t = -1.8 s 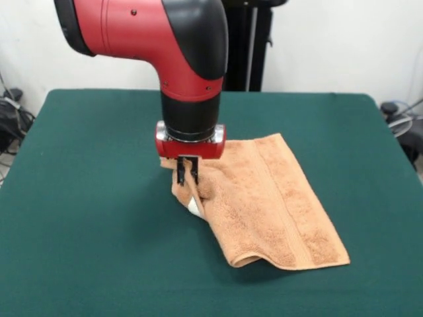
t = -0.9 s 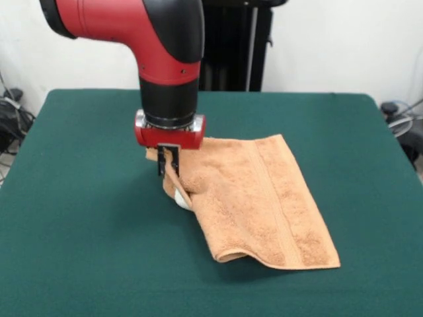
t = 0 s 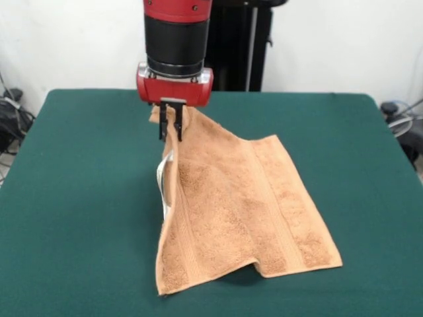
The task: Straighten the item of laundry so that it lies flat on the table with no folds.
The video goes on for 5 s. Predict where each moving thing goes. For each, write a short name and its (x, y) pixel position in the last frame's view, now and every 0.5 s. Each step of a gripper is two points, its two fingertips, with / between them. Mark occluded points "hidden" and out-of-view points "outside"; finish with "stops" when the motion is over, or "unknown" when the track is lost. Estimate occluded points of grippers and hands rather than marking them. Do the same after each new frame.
peach towel: (233, 201) (229, 199) (226, 197) (222, 195) (218, 197) (217, 197) (217, 198) (217, 200) (217, 200) (214, 200) (212, 200)
gripper: (172, 141)/(172, 141) (177, 135)/(177, 135) (176, 121)/(176, 121) (171, 116)/(171, 116) (166, 123)/(166, 123) (165, 123)/(165, 123) (164, 125)/(164, 125) (169, 130)/(169, 130) (172, 133)/(172, 133) (162, 132)/(162, 132) (159, 137)/(159, 137)

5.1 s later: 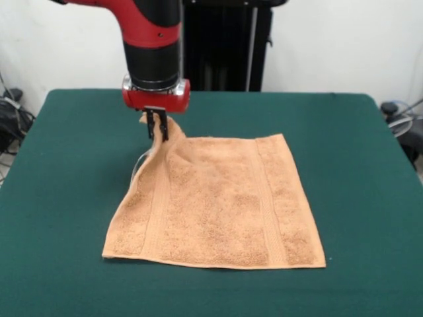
gripper: (160, 138)/(160, 138) (153, 142)/(153, 142) (144, 143)/(144, 143) (140, 146)/(140, 146) (140, 146)/(140, 146) (140, 146)/(139, 146) (147, 149)/(125, 147) (144, 152)/(121, 150) (143, 153)/(120, 150) (143, 153)/(120, 151) (156, 158)/(133, 156)

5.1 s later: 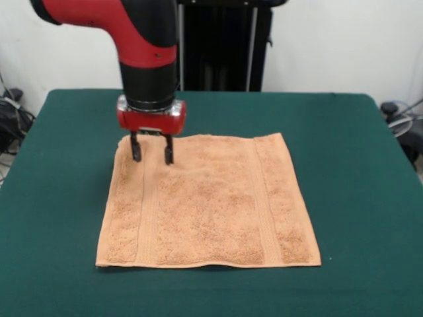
gripper: (165, 161)/(142, 160) (180, 166)/(157, 165) (139, 159)/(139, 159) (127, 155)/(127, 155) (124, 178)/(124, 178) (123, 179)/(123, 179) (123, 179)/(123, 179) (123, 178)/(123, 178) (129, 168)/(129, 168) (132, 159)/(132, 159) (131, 156)/(131, 156)

